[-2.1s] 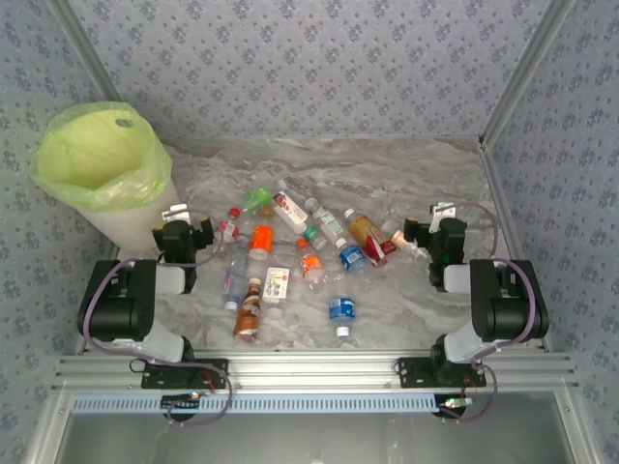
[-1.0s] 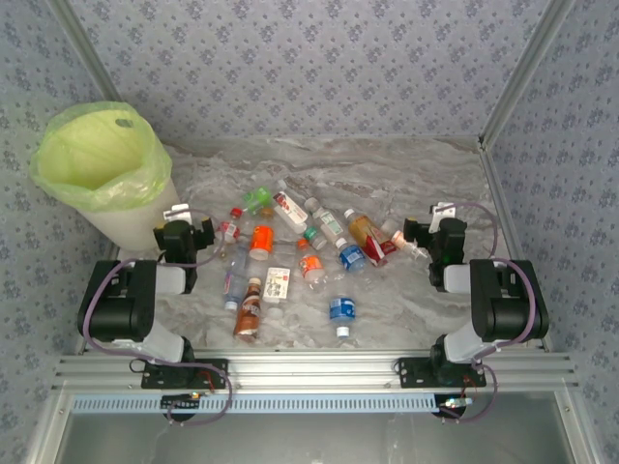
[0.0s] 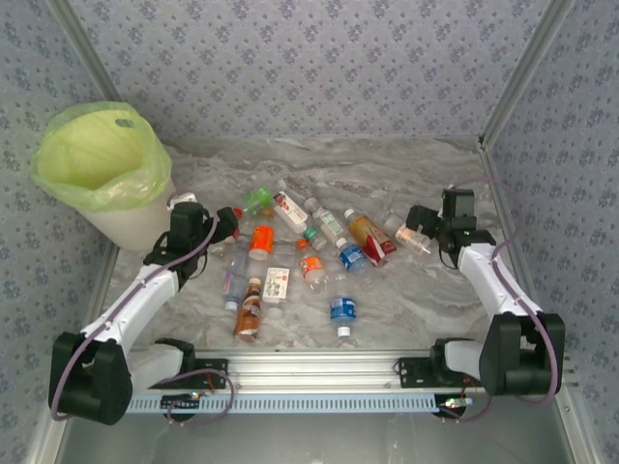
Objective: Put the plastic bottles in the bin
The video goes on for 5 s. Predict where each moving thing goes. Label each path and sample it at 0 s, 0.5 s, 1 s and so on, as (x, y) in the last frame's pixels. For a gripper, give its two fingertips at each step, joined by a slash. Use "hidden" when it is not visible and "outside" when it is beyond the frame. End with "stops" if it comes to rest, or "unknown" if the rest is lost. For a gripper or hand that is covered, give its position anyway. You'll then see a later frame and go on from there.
clear bottle with pale orange label: (407, 235) (407, 235) (407, 234) (408, 225) (385, 206) (350, 205) (338, 206) (335, 205) (280, 173) (221, 140) (162, 110)
robot's left gripper: (197, 227)/(227, 214) (206, 229)/(235, 216) (208, 228)/(234, 211) (214, 227)/(240, 212) (250, 199)/(274, 192) (312, 185)/(332, 188) (322, 184)/(341, 184) (328, 181)/(340, 180) (313, 180)/(327, 182) (241, 120)/(261, 124) (126, 75)/(153, 71)
robot's right gripper: (416, 216)/(449, 227) (411, 229)/(441, 223) (412, 256)/(432, 242) (417, 254)/(431, 242) (389, 223)/(406, 213) (341, 230)/(357, 222) (331, 228)/(347, 221) (326, 227)/(342, 219) (340, 214)/(372, 199) (360, 196)/(397, 190) (356, 191)/(393, 185)

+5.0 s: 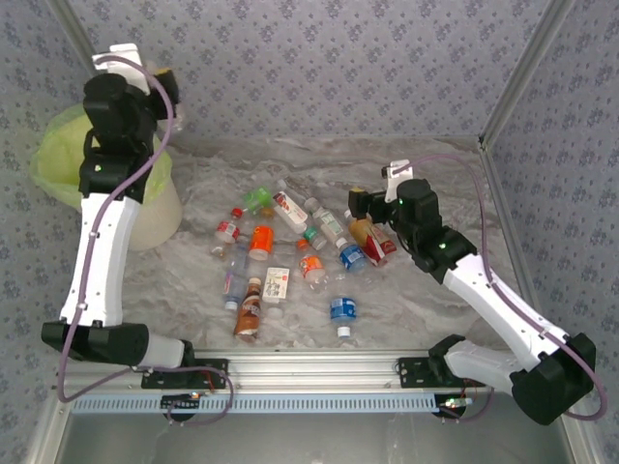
clear bottle with pale orange label: (166, 108) (104, 131) (119, 157) (126, 161) hidden hidden hidden hidden hidden hidden hidden
clear bottle with blue label: (341, 304) (341, 304) (341, 304) (341, 304) (341, 304) (341, 304) (341, 304) (344, 304) (346, 295) (347, 271) (338, 235)
robot's left gripper: (135, 76)/(162, 72) (62, 111)/(85, 99) (97, 163)/(115, 151) (111, 170)/(130, 156) (105, 157)/(131, 136) (111, 147)/(139, 122) (155, 148)/(180, 131) (163, 153)/(188, 139) (167, 156)/(191, 140) (199, 153)/(225, 141) (253, 170)/(275, 163)
robot's right gripper: (356, 190)/(393, 185) (358, 195)/(395, 190) (359, 196)/(397, 192) (367, 195)/(405, 195) (375, 223)/(411, 229) (350, 269)/(385, 268) (334, 305)/(368, 296) (335, 315)/(362, 307) (339, 310)/(360, 305) (338, 281)/(359, 277) (330, 230)/(349, 230)

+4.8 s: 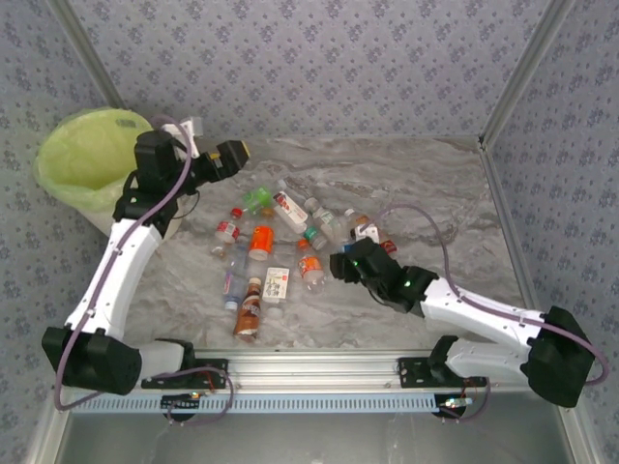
clear bottle with blue label: (344, 246) (328, 217) (318, 208) (316, 205) (314, 203) (303, 200) (267, 182) (206, 146) (145, 122) (110, 141) hidden
robot's left gripper: (219, 157)/(245, 148) (286, 186)/(305, 182) (303, 189)/(318, 186) (309, 185)/(319, 183) (310, 183)/(320, 181) (302, 185)/(313, 182) (265, 171)/(281, 167) (198, 125)/(218, 122) (118, 95)/(143, 88) (79, 129)/(100, 118) (107, 174)/(124, 163)
robot's right gripper: (336, 257)/(357, 255) (318, 226)/(336, 222) (307, 218)/(324, 210) (302, 214)/(320, 206) (303, 214)/(324, 205) (308, 214)/(339, 199) (327, 209)/(361, 203) stops

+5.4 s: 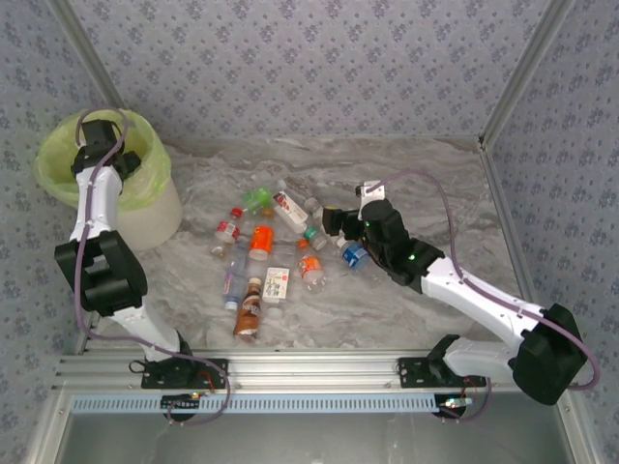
clear bottle with blue label: (360, 261) (360, 261) (360, 261) (360, 261) (360, 261) (359, 262) (356, 263) (353, 264) (353, 264) (356, 254) (343, 239)
robot's left gripper: (112, 186)/(134, 170) (115, 180)/(141, 159) (124, 145)/(156, 124) (150, 144)/(182, 128) (157, 150)/(186, 134) (164, 154)/(192, 137) (162, 154)/(192, 139) (161, 153)/(191, 139) (166, 152)/(194, 139) (168, 156)/(196, 141) (229, 164)/(253, 156)
robot's right gripper: (330, 208)/(366, 205) (336, 206)/(371, 205) (358, 213)/(393, 213) (377, 245)/(412, 246) (363, 268)/(396, 266) (354, 273)/(387, 268) (347, 279)/(376, 272) (349, 281)/(375, 275) (351, 279)/(370, 274) (353, 267)/(373, 263) (332, 252)/(349, 246)

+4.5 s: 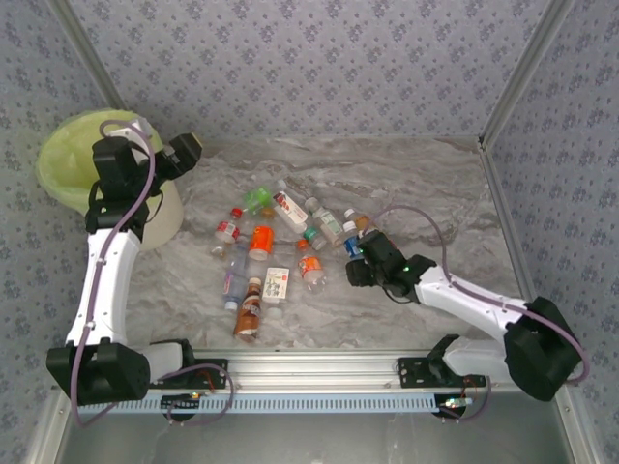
clear bottle with blue label: (356, 254) (342, 238) (331, 230) (320, 222) (312, 217) (311, 216) (304, 209) (285, 195) (236, 156) hidden hidden
robot's left gripper: (166, 156)/(193, 140) (222, 163)/(247, 154) (292, 189)/(312, 185) (305, 192)/(316, 188) (309, 190)/(314, 189) (309, 190)/(315, 188) (301, 184)/(308, 183) (266, 164)/(274, 162) (214, 130)/(223, 126) (115, 80)/(127, 73) (65, 117)/(77, 110)
robot's right gripper: (353, 269)/(373, 265) (334, 253)/(352, 248) (313, 240)/(329, 234) (304, 234)/(320, 227) (302, 235)/(318, 228) (298, 234)/(320, 224) (315, 229)/(344, 221) (333, 223)/(365, 224) stops

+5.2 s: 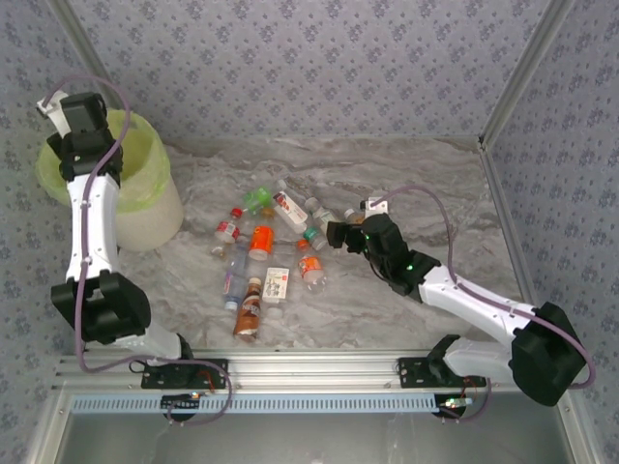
clear bottle with red cap and red label: (226, 233) (226, 233) (226, 233) (226, 233) (226, 233) (226, 233) (226, 233) (225, 232) (225, 228) (225, 221) (228, 198)
robot's left gripper: (59, 141)/(70, 135) (60, 164)/(96, 146) (84, 142)/(123, 121) (142, 144)/(176, 129) (221, 169)/(252, 169) (221, 208)/(255, 208) (212, 229)/(239, 229) (215, 230)/(236, 229) (217, 236)/(238, 235) (213, 223)/(232, 223) (220, 184)/(241, 184)
robot's right gripper: (334, 222)/(368, 222) (341, 220)/(376, 220) (346, 220)/(381, 222) (342, 218)/(377, 220) (342, 216)/(377, 217) (346, 212)/(381, 214) (348, 215)/(384, 218) stops

